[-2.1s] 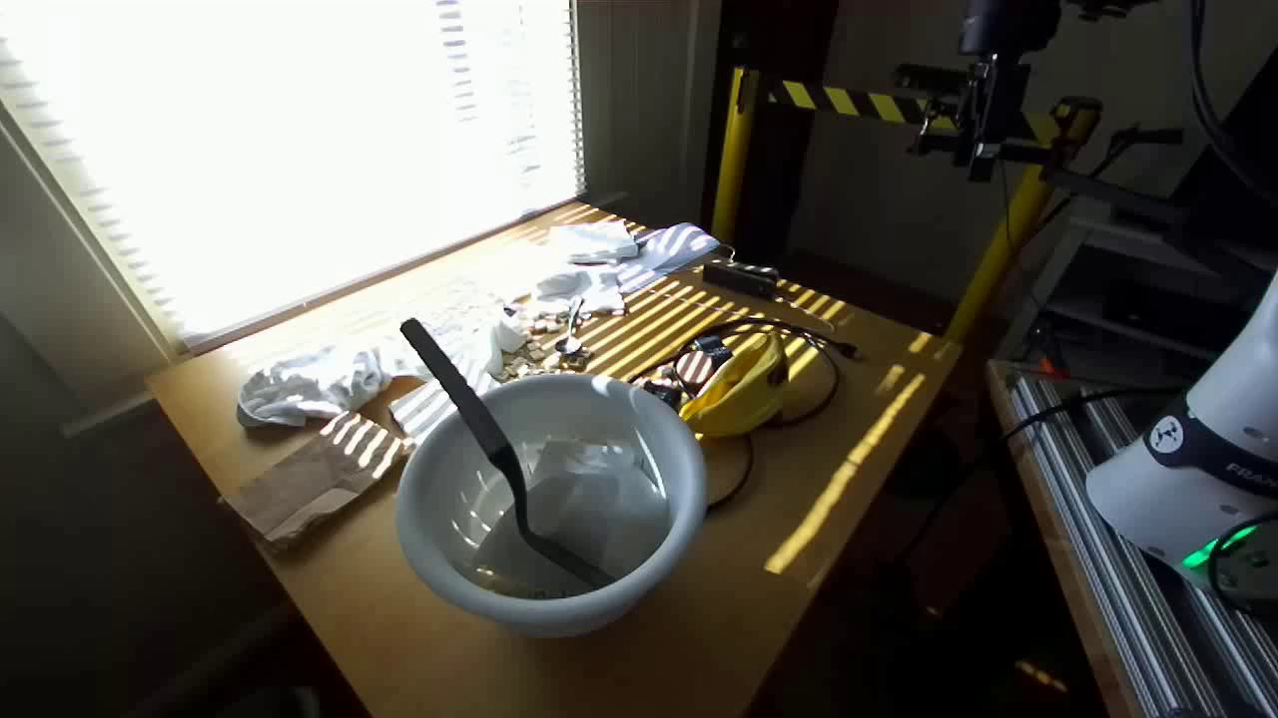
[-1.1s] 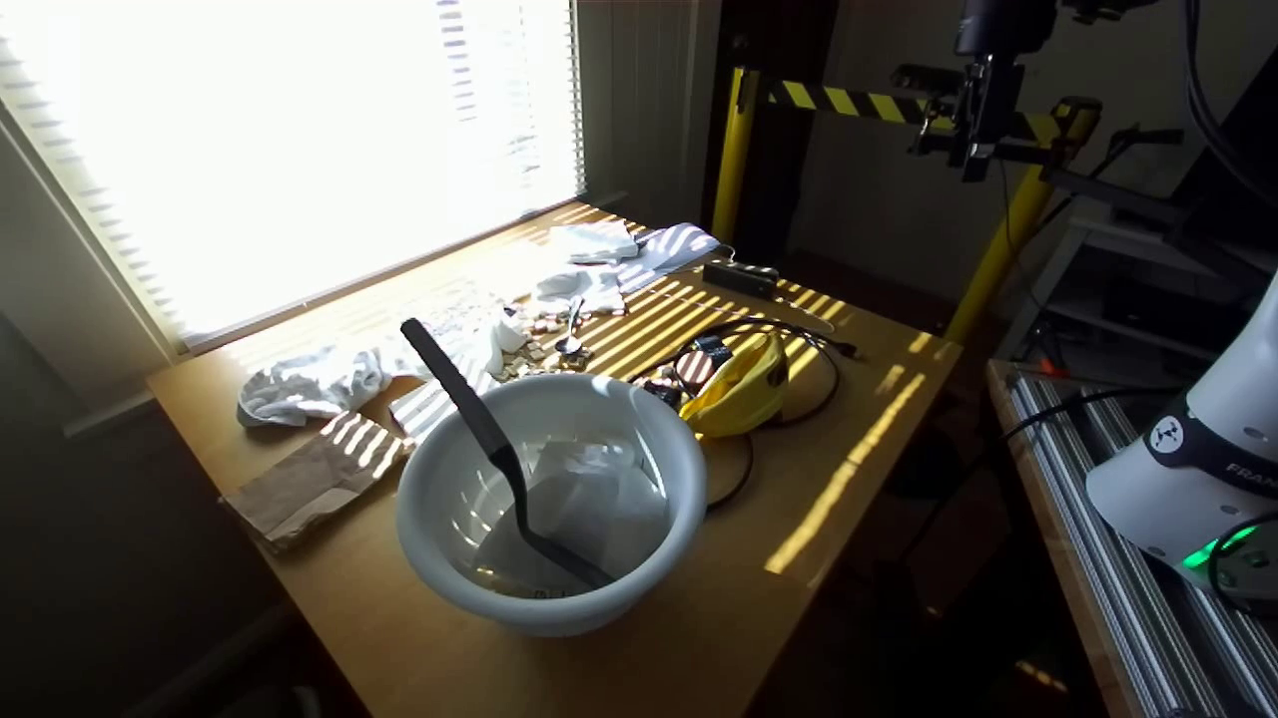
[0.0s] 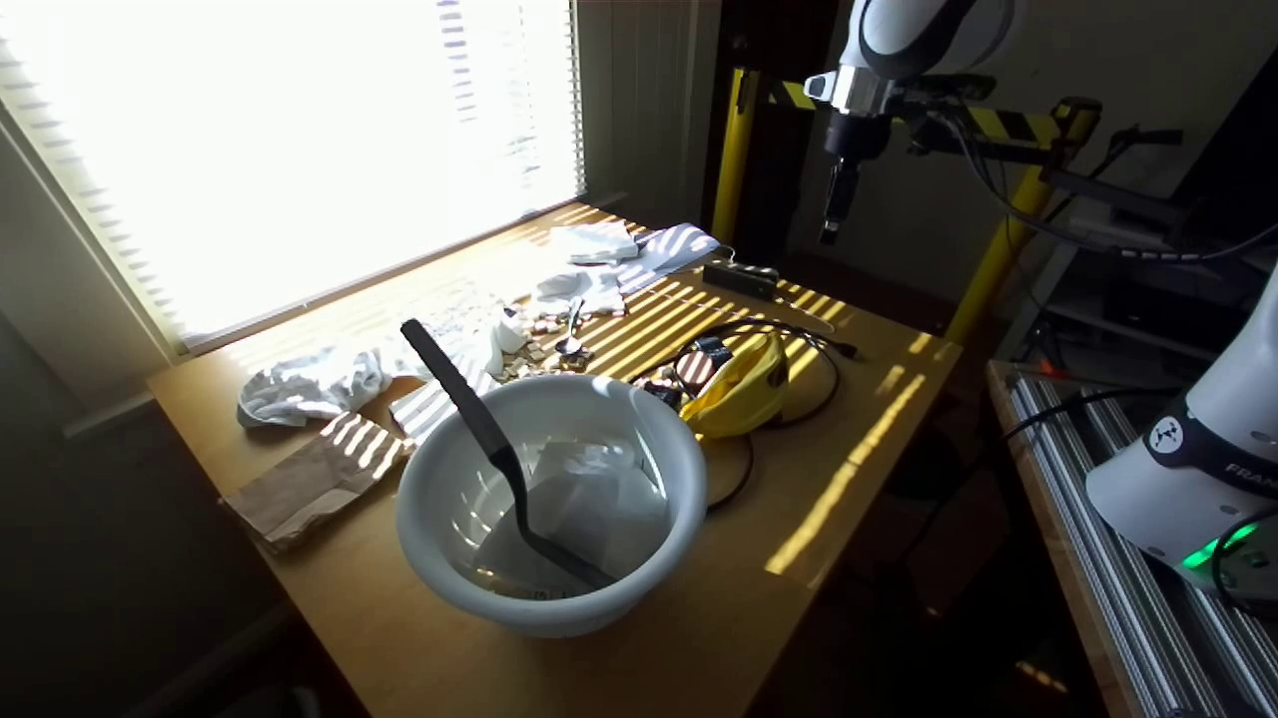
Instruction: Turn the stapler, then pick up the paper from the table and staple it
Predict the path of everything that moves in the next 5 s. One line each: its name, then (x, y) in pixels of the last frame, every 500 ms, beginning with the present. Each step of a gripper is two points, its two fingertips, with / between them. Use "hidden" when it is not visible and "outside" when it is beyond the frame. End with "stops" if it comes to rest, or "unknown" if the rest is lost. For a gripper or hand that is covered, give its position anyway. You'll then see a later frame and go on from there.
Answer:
black stapler: (741, 279) (741, 279) (741, 279) (741, 279) (741, 279) (741, 279) (741, 279) (739, 281) (736, 284) (729, 291) (718, 299)
gripper: (831, 222)/(827, 242) (831, 219)/(826, 240) (801, 238)/(793, 259) (774, 258)/(764, 277) (776, 259)/(765, 277) (776, 267)/(762, 284) (759, 276)/(743, 292) (754, 275)/(738, 291) (751, 279)/(735, 295) (737, 286)/(723, 305) (717, 297)/(707, 319)

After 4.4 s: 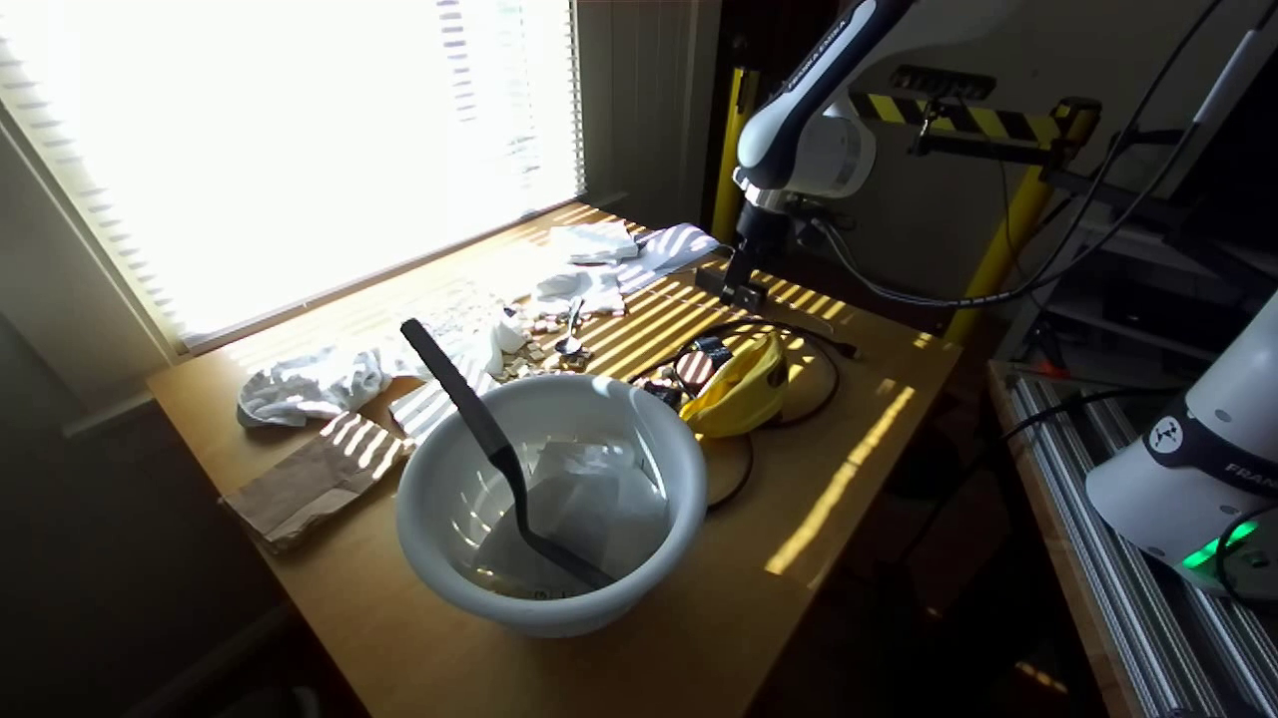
black stapler: (731, 289) (720, 297) (710, 306) (704, 310) (707, 306) stops
gripper: (742, 286)/(727, 303) (719, 294)/(708, 315) (711, 306)/(706, 325) (702, 290)/(700, 297) (708, 292)/(708, 292) (722, 286)/(717, 304) (742, 267)/(731, 297) (753, 281)/(743, 308) (749, 294)/(740, 317) (743, 301)/(737, 318) (735, 303)/(734, 307)

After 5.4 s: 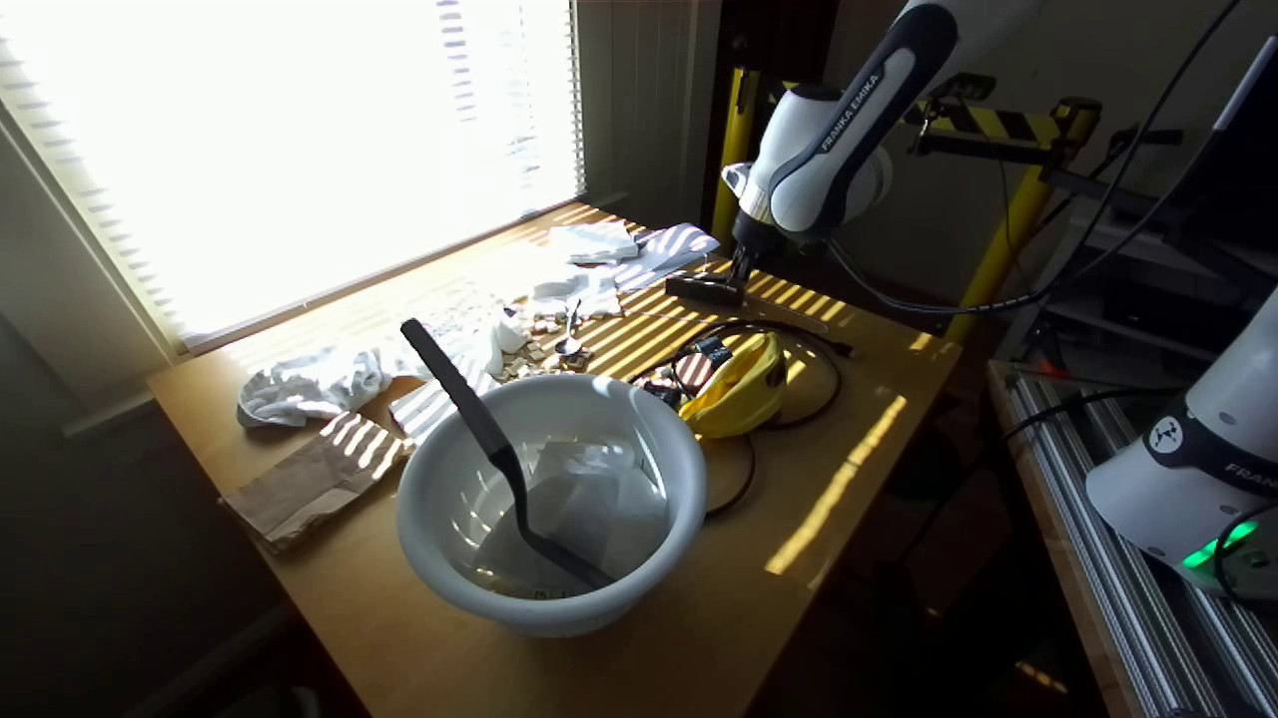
gripper: (730, 291)/(729, 295) (723, 265)/(722, 271) (719, 278)/(719, 284) (719, 281)/(719, 292) (727, 283)/(727, 314) (738, 302)/(737, 338) (741, 289)/(735, 321) (743, 234)/(736, 258) (748, 237)/(742, 257) (740, 240)/(728, 259) (726, 239)/(697, 250)

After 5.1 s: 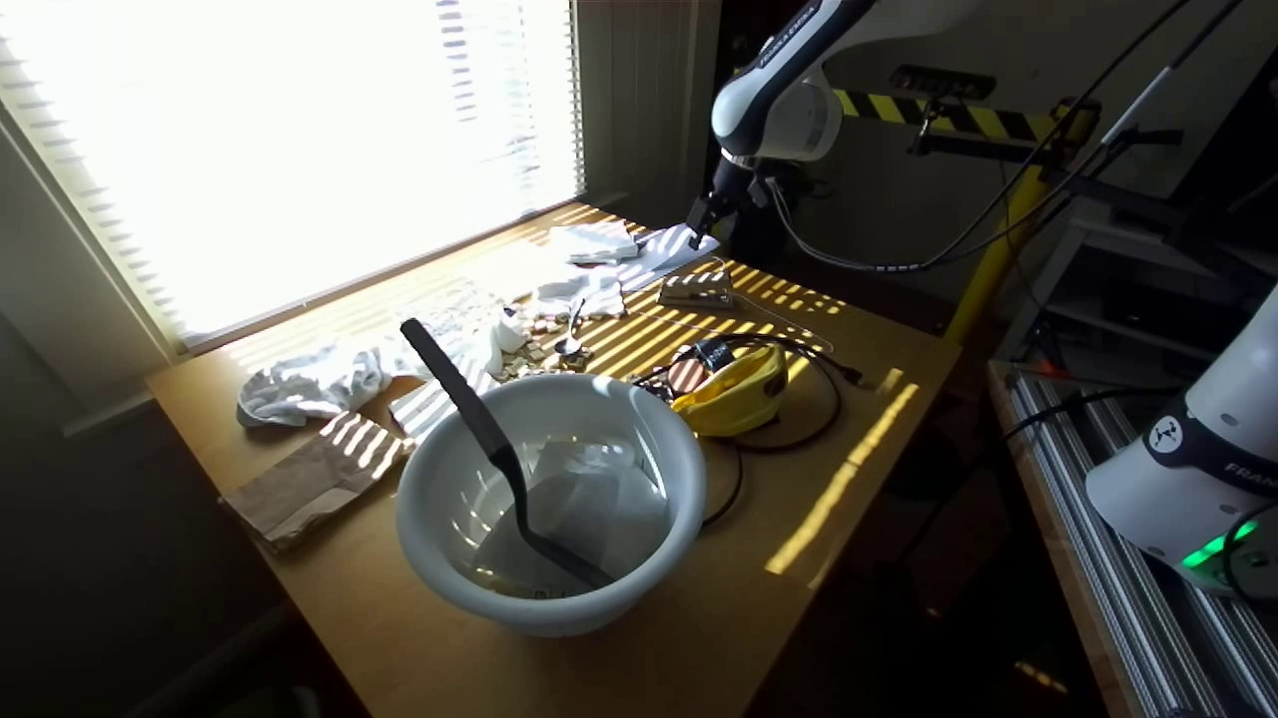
folded white paper: (663, 255) (663, 255) (663, 255) (663, 255) (663, 255) (663, 255) (663, 255) (663, 255) (659, 257) (657, 254) (666, 229)
gripper: (727, 237)/(697, 247) (756, 205)/(718, 207) (746, 227)/(709, 225) (752, 218)/(717, 209) (746, 226)/(715, 218) (744, 232)/(713, 225) (736, 245)/(706, 236) (731, 251)/(701, 242) (712, 252)/(697, 247) (698, 238)/(698, 238) (692, 185)/(692, 185)

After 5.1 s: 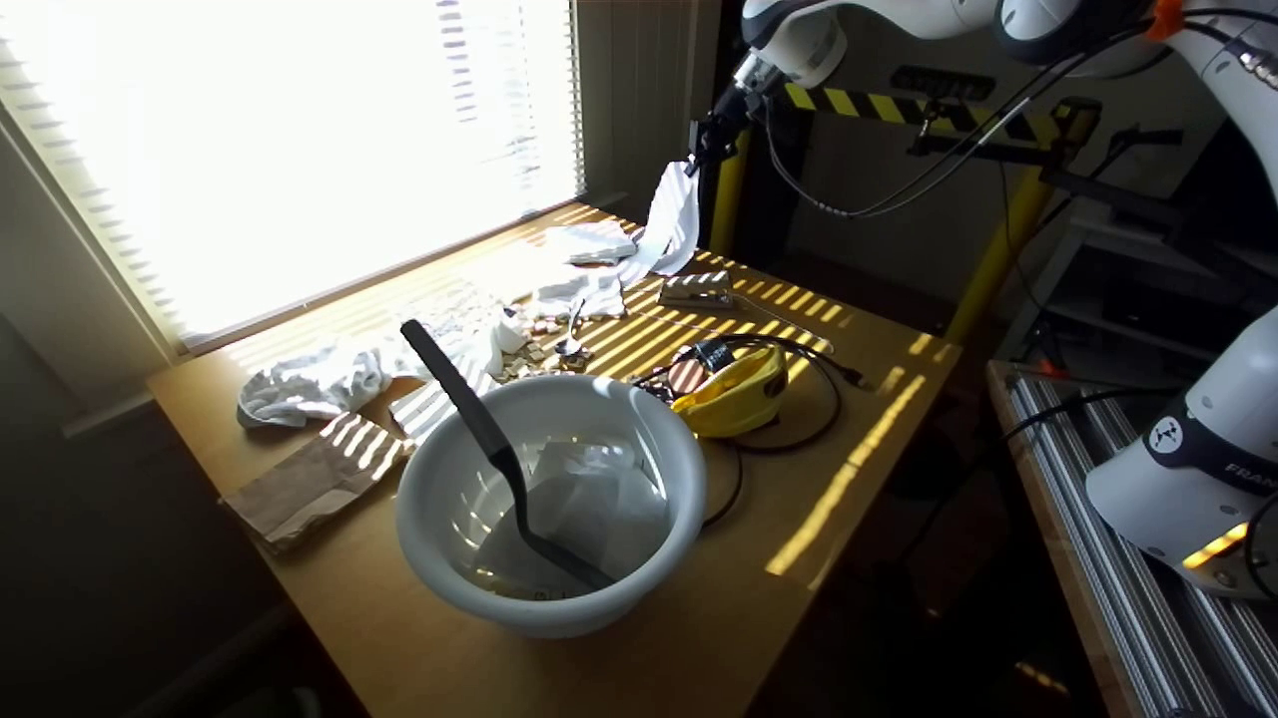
folded white paper: (667, 225) (659, 194) (715, 186) (796, 191) (818, 219) (839, 247) (816, 282) (756, 314) (734, 322) (742, 322) (752, 321)
gripper: (692, 178)/(692, 178) (670, 129)/(670, 129) (675, 83)/(674, 83) (800, 104)/(800, 104) (830, 177)/(830, 177) (827, 167)/(827, 167) (806, 198)/(805, 198) (761, 278)/(761, 278) stops

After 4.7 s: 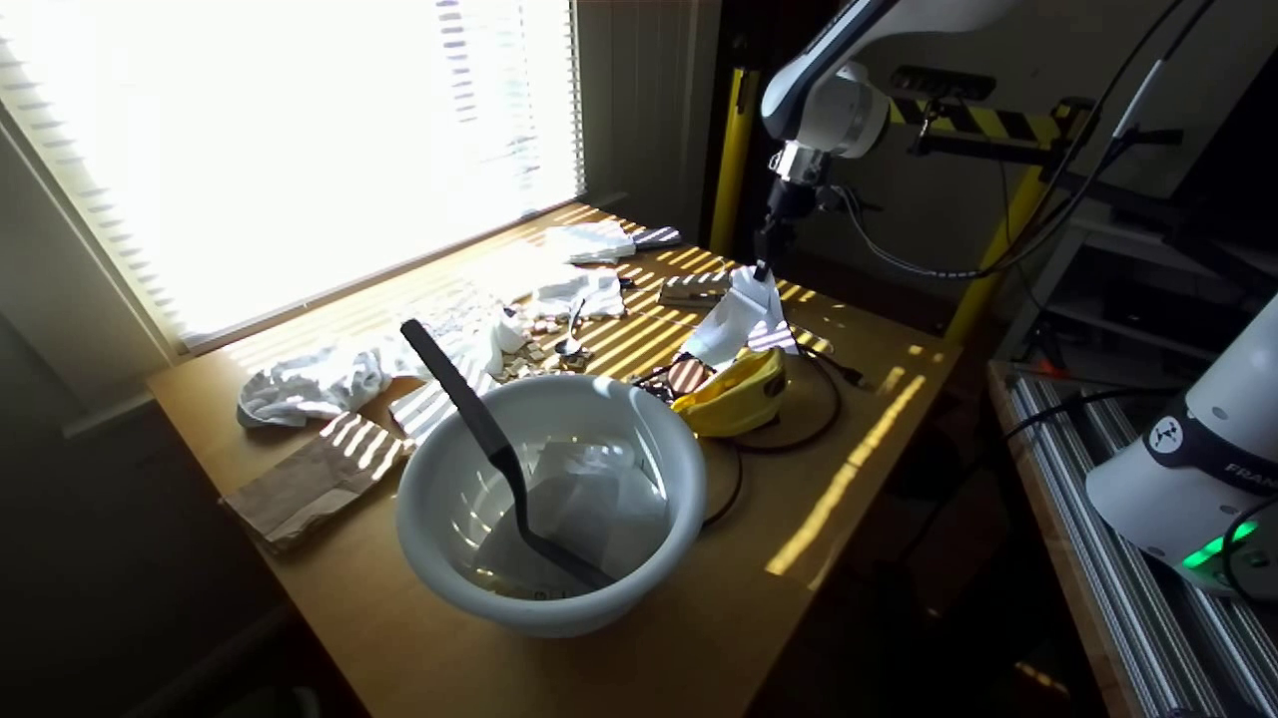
folded white paper: (743, 321) (756, 321) (753, 321) (745, 318) (742, 318) (735, 321) (730, 321) (726, 319) (719, 314) stops
gripper: (763, 280)/(763, 280) (766, 285)/(765, 285) (756, 280)/(756, 281) (759, 272)/(759, 272) (755, 272)/(755, 272) (752, 275)/(752, 275) (752, 278)/(752, 278) (747, 276)/(746, 276) (734, 272)/(734, 272) (720, 273)/(718, 273) (735, 249)/(729, 257)

